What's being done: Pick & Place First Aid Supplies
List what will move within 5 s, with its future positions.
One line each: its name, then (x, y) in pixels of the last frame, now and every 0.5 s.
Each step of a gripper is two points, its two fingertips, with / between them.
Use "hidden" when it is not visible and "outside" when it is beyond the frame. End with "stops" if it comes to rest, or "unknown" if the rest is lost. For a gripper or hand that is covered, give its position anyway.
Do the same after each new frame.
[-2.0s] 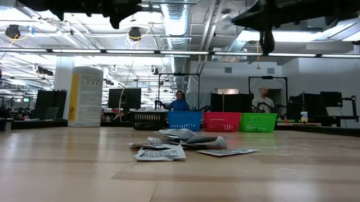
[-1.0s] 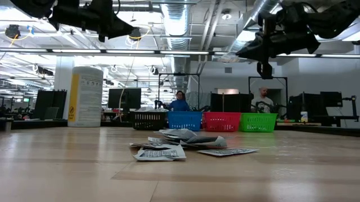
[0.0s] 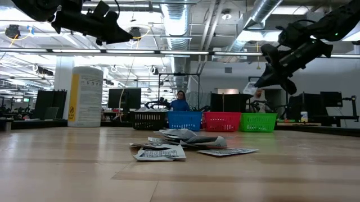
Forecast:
robot's left gripper: (129, 40)/(132, 38) (130, 39)/(132, 37) (132, 37)/(134, 34) (135, 31)/(134, 25) (138, 17)/(134, 10) (130, 10)/(124, 1) (111, 28)/(103, 15) (104, 46)/(98, 33) (98, 58)/(90, 47) (102, 60)/(94, 51) (100, 66)/(91, 58)
robot's right gripper: (254, 86)/(254, 86) (254, 93)/(258, 97) (244, 77)/(248, 82) (239, 57)/(240, 62) (238, 47)/(239, 53) (229, 34)/(229, 43) (219, 26)/(217, 38) (212, 34)/(209, 46) (200, 82)/(199, 90) (250, 130)/(243, 132) (240, 130)/(231, 128)

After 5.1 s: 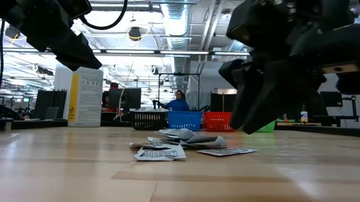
small white sachet: (201, 140) (201, 140) (197, 142) (197, 140) (200, 120) (199, 54) (202, 37) (209, 52) (217, 67) (230, 82) (244, 98)
small white sachet: (205, 143) (204, 143) (200, 144) (198, 142) (195, 140) (200, 143) stops
flat printed white sachet: (227, 151) (225, 151) (215, 150) (212, 149) (213, 149) stops
robot's left gripper: (100, 66)/(91, 58) (101, 66)/(93, 58) (101, 67)/(93, 58) (101, 67)/(93, 59) (103, 67)/(96, 59) (111, 68)/(106, 61) (128, 40)/(126, 34) (124, 11)/(120, 4) (129, 27)/(127, 23) (139, 40)/(140, 37) (138, 45)/(140, 42)
robot's right gripper: (244, 131)/(233, 128) (238, 136)/(226, 131) (223, 148)/(213, 142) (218, 144)/(217, 144) (217, 121)/(217, 121) (210, 34)/(210, 34) (210, 14)/(210, 14) (206, 17)/(206, 17) (219, 57)/(219, 57) (232, 68)/(232, 68) (246, 91)/(246, 91)

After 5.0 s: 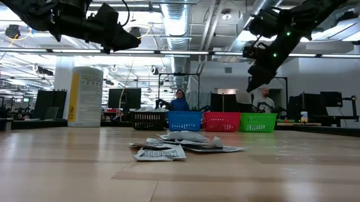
small white sachet: (244, 98) (217, 56) (219, 50) (220, 45) (221, 41) (221, 36) (221, 36) (221, 36) (221, 36) (227, 34) (242, 29)
robot's left gripper: (138, 45)/(140, 42) (140, 53)/(142, 50) (142, 48)/(144, 45) (144, 44)/(146, 41) (145, 40)/(147, 35) (145, 35)/(147, 30) (146, 31)/(147, 25) (147, 30)/(148, 22) (147, 28)/(147, 22) (147, 24)/(147, 19) (144, 25)/(145, 21)
robot's right gripper: (246, 91)/(246, 91) (224, 54)/(224, 54) (227, 45)/(227, 45) (227, 38)/(227, 38) (228, 33)/(228, 33) (229, 31)/(229, 31) (229, 31)/(229, 31) (229, 31)/(229, 31) (229, 31)/(229, 31) (233, 27)/(233, 27) (252, 23)/(252, 23)

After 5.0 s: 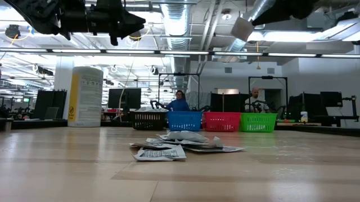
small white sachet: (242, 29) (230, 25) (221, 45) (221, 36) (224, 34) (251, 94) hidden hidden hidden hidden hidden
robot's left gripper: (144, 25)/(145, 21) (145, 28)/(146, 24) (146, 35)/(148, 31) (146, 34)/(148, 30) (147, 35)/(148, 30) (147, 35)/(148, 30) (147, 33)/(149, 29) (149, 35)/(150, 30) (150, 36)/(150, 30) (150, 34)/(147, 28) (148, 34)/(144, 29)
robot's right gripper: (252, 23)/(252, 23) (242, 21)/(242, 21) (228, 42)/(228, 42) (227, 34)/(227, 34) (231, 30)/(231, 30) (253, 85)/(253, 85) (255, 101)/(256, 100) (241, 92)/(244, 91) (227, 69)/(227, 72) (209, 67)/(206, 71) (207, 83)/(199, 84)

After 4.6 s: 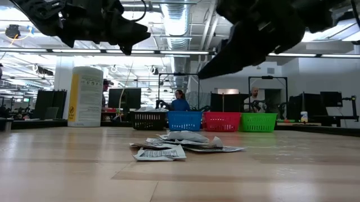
small white sachet: (202, 144) (202, 144) (202, 144) (202, 144) (202, 144) (203, 144) (204, 144) (203, 144) (205, 143) (217, 67) (215, 21)
flat printed white sachet: (215, 149) (215, 149) (215, 149) (215, 149) (215, 149) (215, 149) (212, 149) (214, 149) (222, 148) (226, 148) (226, 148)
robot's right gripper: (203, 73)/(200, 75) (214, 81)/(203, 83) (228, 88)/(214, 90) (210, 81)/(202, 83) (205, 110)/(195, 110) (218, 128)/(206, 127) (230, 147)/(218, 144) (223, 143)/(216, 141) (221, 148)/(221, 148) (220, 61)/(220, 61) (216, 1)/(216, 1)

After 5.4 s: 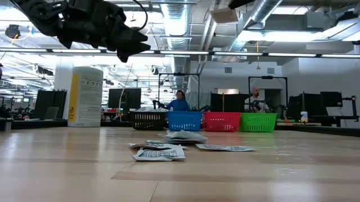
small white sachet: (224, 16) (239, 52) (251, 77) (253, 84) (252, 99) (251, 110) hidden hidden hidden hidden hidden
robot's left gripper: (150, 47)/(147, 39) (148, 54)/(148, 48) (141, 63)/(144, 60) (137, 67)/(140, 64) (137, 67)/(140, 64) (137, 66)/(141, 64) (137, 66)/(141, 64) (142, 63)/(145, 60) (147, 62)/(148, 58) (146, 51)/(141, 43) (140, 47)/(131, 37)
robot's right gripper: (229, 7)/(229, 7) (242, 45)/(242, 45) (252, 72)/(252, 72) (258, 80)/(258, 80) (252, 98)/(252, 98) (249, 107)/(249, 107) (249, 108)/(248, 105) (241, 84)/(241, 83) (234, 80)/(232, 79) (230, 57)/(227, 60) (242, 53)/(233, 59)

